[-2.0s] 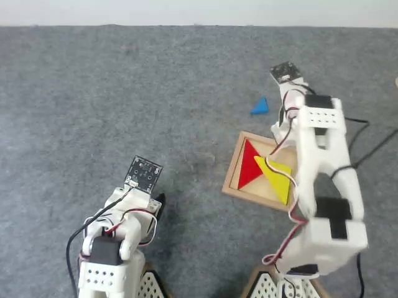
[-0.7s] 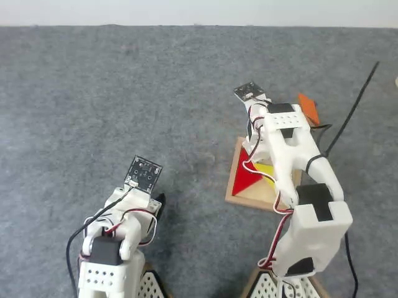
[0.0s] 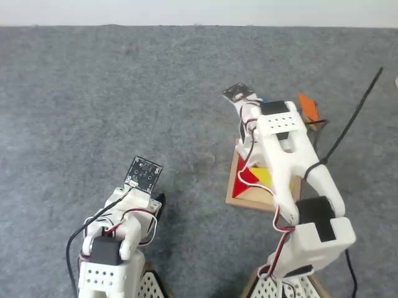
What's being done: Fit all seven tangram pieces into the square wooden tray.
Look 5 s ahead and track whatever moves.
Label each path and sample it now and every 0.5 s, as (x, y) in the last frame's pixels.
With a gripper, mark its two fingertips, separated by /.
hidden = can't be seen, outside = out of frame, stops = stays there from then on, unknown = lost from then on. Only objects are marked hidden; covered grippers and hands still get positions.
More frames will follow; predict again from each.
large yellow triangle: (274, 180) (266, 187) (263, 196) stops
right gripper: (265, 164)/(272, 160) (266, 173)/(273, 169) (258, 181)/(266, 176) (279, 176)/(287, 171) (269, 185)/(276, 181) (290, 166)/(299, 162) (320, 133)/(331, 129) (302, 124)/(317, 117) (306, 115)/(322, 110) stops

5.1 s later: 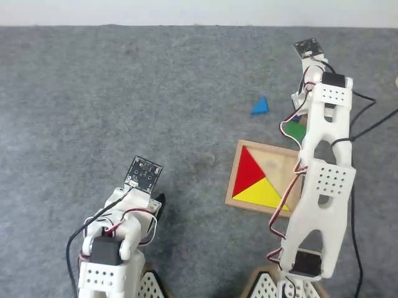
orange parallelogram: hidden (335, 119) (340, 113) (288, 130) (263, 154) hidden hidden (292, 148) hidden hidden hidden
left gripper: (155, 196)/(162, 195) (155, 196)/(162, 195) (155, 196)/(162, 195) (155, 196)/(162, 195) (155, 196)/(162, 195) (155, 196)/(162, 195) (155, 196)/(162, 195) (155, 196)/(162, 195) (153, 196)/(160, 194) (144, 194)/(150, 192) (143, 194)/(150, 192)
right gripper: (308, 114)/(321, 108) (331, 119)/(343, 114) (337, 117)/(350, 111) (288, 140)/(301, 131) (263, 161)/(274, 152) (262, 162)/(273, 153) (268, 161)/(279, 152) (307, 166)/(320, 158) (365, 201)/(378, 201) (364, 205)/(377, 206) (367, 206)/(380, 208)

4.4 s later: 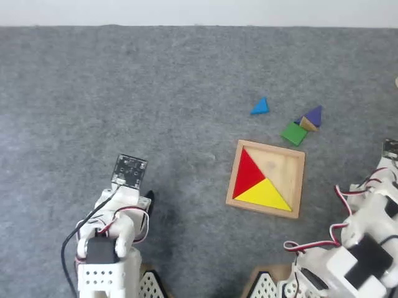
right gripper: (364, 204)/(376, 206) (366, 206)/(379, 207) (369, 208)/(382, 209) (371, 209)/(386, 211) (369, 207)/(384, 209) (363, 204)/(377, 205) (354, 199)/(369, 199) (364, 203)/(378, 204) (362, 205)/(375, 206) (358, 206)/(371, 206) (356, 207)/(369, 208)

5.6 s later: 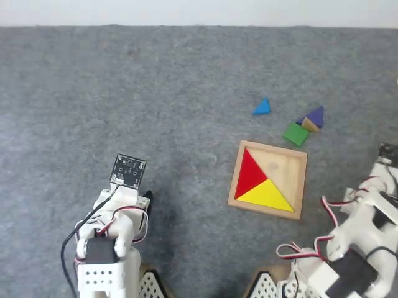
right gripper: (357, 209)/(371, 210) (369, 218)/(385, 220) (371, 212)/(387, 213) (372, 212)/(388, 213) (373, 215)/(388, 216) (375, 215)/(388, 217) (374, 215)/(387, 217) (370, 208)/(383, 208) (335, 177)/(346, 172) (280, 152)/(287, 141) (266, 162)/(272, 150)

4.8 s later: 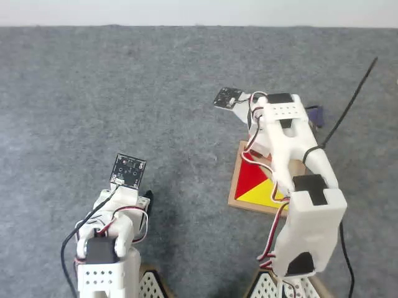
square wooden tray: (267, 179) (266, 187) (266, 189) (266, 189) (266, 189) (266, 189) (266, 189) (266, 189) (265, 190) (261, 191) (258, 190)
large red triangle: (249, 175) (249, 182) (249, 184) (249, 184) (249, 184) (249, 184) (249, 184) (249, 184) (248, 185) (244, 187) (240, 188)
large yellow triangle: (266, 197) (266, 205) (266, 207) (266, 207) (266, 207) (266, 207) (266, 207) (266, 207) (265, 207) (261, 208) (259, 208)
orange parallelogram: (266, 153) (265, 160) (265, 164) (266, 165) (266, 166) (266, 167) (267, 168) (267, 168) (265, 168) (259, 168) (255, 168)
right gripper: (267, 159)/(272, 148) (266, 166)/(271, 154) (266, 170)/(271, 158) (266, 171)/(272, 158) (267, 172)/(274, 159) (269, 172)/(277, 161) (283, 180)/(291, 171) (309, 196)/(316, 190) (303, 202)/(310, 197) (288, 197)/(295, 192) (293, 183)/(300, 178)

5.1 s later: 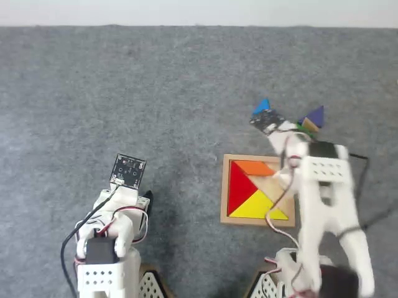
small brown triangle: (310, 125) (310, 125) hidden hidden hidden (318, 140) (300, 156) (281, 176) (269, 192) (262, 186) (264, 186)
left gripper: (142, 194)/(149, 192) (142, 194)/(149, 192) (142, 194)/(149, 192) (122, 194)/(129, 191) (119, 194)/(126, 191) (122, 193)/(128, 191) stops
right gripper: (294, 181)/(301, 176) (336, 156)/(343, 153) (298, 134)/(312, 129) (297, 134)/(314, 127) (312, 136)/(324, 129) (314, 140)/(325, 133) (298, 158)/(305, 150) (281, 179)/(283, 169) (271, 196)/(267, 185) (266, 191)/(261, 180) (267, 191)/(263, 177)

